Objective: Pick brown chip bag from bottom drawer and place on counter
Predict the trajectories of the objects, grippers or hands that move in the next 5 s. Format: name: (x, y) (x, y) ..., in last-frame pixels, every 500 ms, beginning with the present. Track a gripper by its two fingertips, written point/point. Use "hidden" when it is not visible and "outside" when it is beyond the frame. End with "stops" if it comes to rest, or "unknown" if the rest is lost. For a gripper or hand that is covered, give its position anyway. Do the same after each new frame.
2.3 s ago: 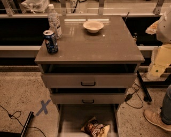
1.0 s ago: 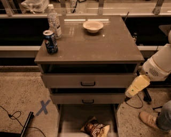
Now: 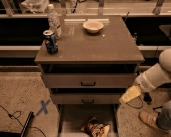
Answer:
robot gripper with yellow fingers: (122, 101)/(128, 88) (122, 105)/(130, 90) (124, 105)/(132, 87) (119, 109)/(126, 89) (121, 113)/(123, 90) (124, 116)/(121, 92) (121, 119)/(121, 96) (116, 123)/(118, 102) (111, 126)/(116, 109) (107, 129)/(114, 114) (104, 129)/(112, 116)

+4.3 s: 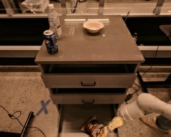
brown chip bag: (95, 128) (95, 128) (95, 128) (95, 128) (95, 128) (95, 128) (95, 129) (95, 129) (96, 129) (97, 125) (98, 122)
robot gripper with yellow fingers: (107, 129)/(115, 114) (105, 129)/(113, 115) (104, 132)/(114, 114) (103, 132)/(113, 118) (100, 134)/(110, 122) (97, 135)/(105, 126) (97, 135)/(103, 128) (99, 132)/(102, 128) (102, 127)/(104, 125) (101, 122)/(103, 119) (101, 117)/(103, 113)

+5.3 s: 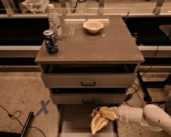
brown chip bag: (99, 119) (97, 114) (94, 109) (94, 98) (93, 85) (89, 70) (82, 58) (82, 42) (80, 41) (83, 33) (86, 25)
robot gripper with yellow fingers: (101, 113)/(103, 109) (100, 107)/(102, 104) (99, 102)/(101, 98) (98, 90)/(101, 86) (96, 76)/(99, 71) (91, 58)/(94, 53) (84, 40)/(88, 35) (83, 25)/(86, 21) (81, 23)/(85, 19) (85, 13)/(88, 10) (88, 4)/(91, 1)

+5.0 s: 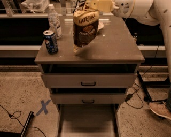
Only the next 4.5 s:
brown chip bag: (86, 25) (91, 29) (96, 33) (100, 38) (100, 40) (98, 42) (97, 42) stops
robot gripper with yellow fingers: (88, 4)/(91, 1) (96, 9)/(99, 6) (104, 18)/(107, 15) (112, 27)/(115, 24) (114, 33)/(116, 29) (113, 36)/(115, 32) (112, 37)/(114, 33) (109, 38)/(114, 33) (107, 37)/(115, 30) (106, 35)/(117, 28)

